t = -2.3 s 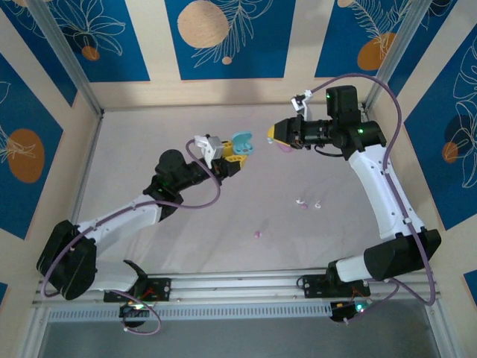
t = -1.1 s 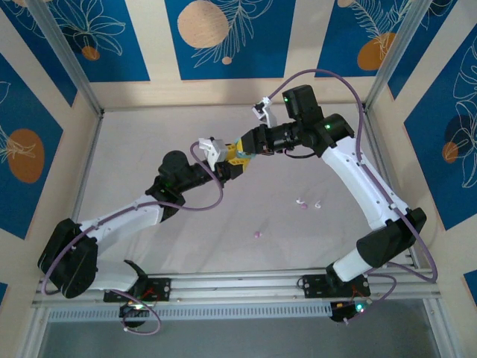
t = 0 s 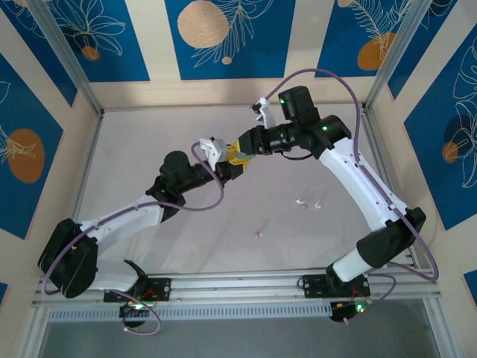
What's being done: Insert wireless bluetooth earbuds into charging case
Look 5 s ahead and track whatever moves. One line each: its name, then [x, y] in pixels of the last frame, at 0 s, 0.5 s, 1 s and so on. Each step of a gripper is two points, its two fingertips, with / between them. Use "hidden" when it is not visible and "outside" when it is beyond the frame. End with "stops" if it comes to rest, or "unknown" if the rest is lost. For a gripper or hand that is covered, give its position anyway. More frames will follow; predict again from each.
robot's left gripper: [244, 149]/[249, 156] [244, 149]/[249, 156] [244, 148]/[249, 156] [244, 148]/[249, 155] [246, 150]/[250, 157] [246, 151]/[251, 159] [246, 148]/[251, 156] [246, 145]/[251, 152] [246, 144]/[251, 152] [247, 143]/[252, 151] [241, 138]/[253, 153]
robot's right gripper: [240, 143]/[245, 143] [243, 144]/[248, 144] [243, 143]/[249, 143] [248, 133]/[254, 133] [269, 118]/[278, 122] [250, 129]/[260, 134] [255, 138]/[263, 145] [252, 141]/[257, 149] [248, 143]/[251, 148] [248, 143]/[250, 149] [253, 138]/[256, 142]

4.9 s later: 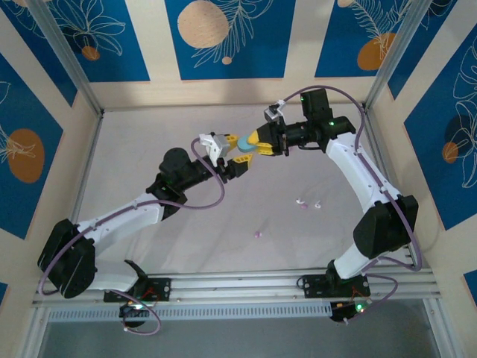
blue charging case: [247, 145] [261, 155] [250, 161] [249, 165] stops
pink charging case: [285, 145] hidden hidden hidden hidden [285, 145] [285, 146] [280, 147] [273, 153] [274, 174] [270, 193]
robot's left gripper: [243, 139]/[253, 153] [220, 134]/[238, 148] [194, 145]/[222, 154] [183, 146]/[212, 151] [188, 148]/[216, 153] [193, 146]/[221, 152] [192, 149]/[220, 155] [192, 149]/[220, 154] [191, 149]/[219, 154] [190, 148]/[219, 153] [186, 145]/[215, 148]
robot's right gripper: [250, 140]/[252, 145] [265, 151]/[269, 155] [252, 158]/[256, 161] [250, 162]/[255, 166] [260, 161]/[271, 167] [294, 131]/[306, 136] [288, 136]/[299, 139] [279, 144]/[291, 145] [274, 149]/[283, 146] [279, 163]/[288, 161] [264, 198]/[271, 193]

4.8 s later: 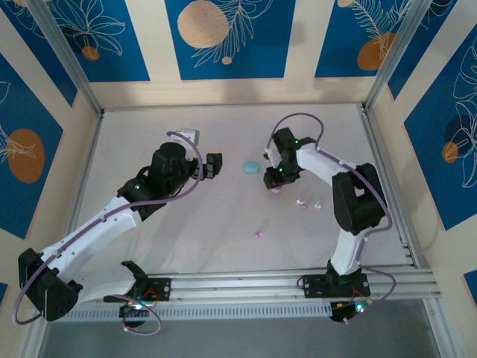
pink charging case: [275, 187] [262, 201] [261, 204] [262, 204] [256, 187] [249, 170] [248, 160] [251, 154] [252, 146] stops
robot's left gripper: [187, 147]/[216, 151] [182, 146]/[211, 148] [180, 146]/[210, 147] [181, 146]/[211, 148] [198, 147]/[223, 151] [233, 151]/[247, 158] [244, 154]/[251, 157] [250, 147]/[252, 147] [249, 139]/[250, 138] stops
robot's right gripper: [275, 183]/[284, 180] [259, 199]/[266, 193] [258, 201]/[268, 193] [261, 202]/[268, 196] [253, 177]/[260, 168] [249, 167]/[255, 157] [248, 162]/[254, 152] [257, 154]/[269, 140] [265, 145]/[276, 131] [256, 144]/[265, 128] [253, 142]/[262, 127]

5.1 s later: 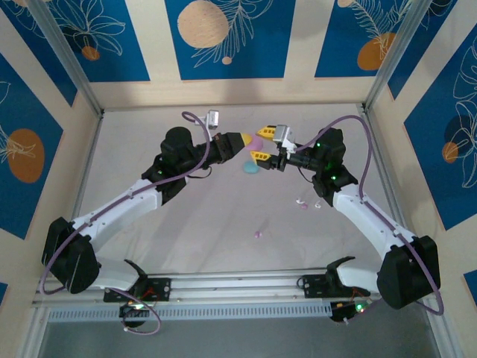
robot's left gripper: [249, 138]/[251, 137] [247, 139]/[252, 136] [231, 135]/[242, 149] [245, 144]/[251, 159] [250, 143]/[254, 155] [252, 143]/[255, 154] [252, 144]/[256, 155] [252, 144]/[255, 152] [252, 144]/[255, 152] [250, 146]/[254, 154] [243, 149]/[247, 156]
robot's right gripper: [254, 143]/[262, 127] [258, 140]/[263, 130] [262, 138]/[263, 130] [258, 145]/[258, 136] [257, 148]/[257, 139] [256, 147]/[257, 138] [255, 148]/[255, 139] [256, 147]/[256, 135] [257, 135]/[259, 125] [259, 125]/[264, 116] [304, 129]/[311, 133]

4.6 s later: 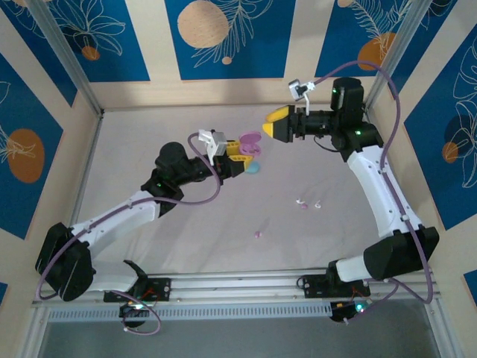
pink charging case: [250, 145] [244, 147] [235, 151] [228, 157] [221, 164] [216, 169] stops
robot's left gripper: [248, 147]/[252, 154] [242, 149]/[246, 156] [236, 153]/[241, 160] [218, 166]/[223, 172] [214, 171]/[219, 177] stops
robot's right gripper: [264, 120]/[271, 113] [311, 145]/[318, 152] [276, 192]/[285, 195] [254, 216]/[262, 215] [254, 223]/[262, 220] [255, 229]/[264, 226] [257, 237]/[265, 234] [255, 234]/[264, 230] [256, 234]/[263, 230] [268, 217]/[275, 215] [264, 220]/[273, 219]

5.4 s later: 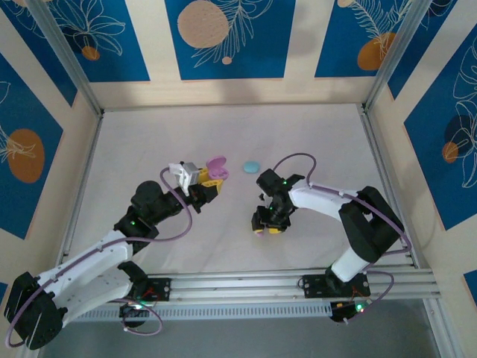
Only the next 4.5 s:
pink earbud: [259, 233] [259, 233] [259, 233] [258, 233] [254, 232] [250, 231] [248, 231] stops
robot's right gripper: [261, 227]/[274, 227] [257, 229]/[268, 231] [257, 231]/[267, 233] [255, 225]/[264, 226] [256, 225]/[262, 225] [250, 223]/[257, 222] [246, 223]/[254, 223] [246, 224]/[253, 223] stops

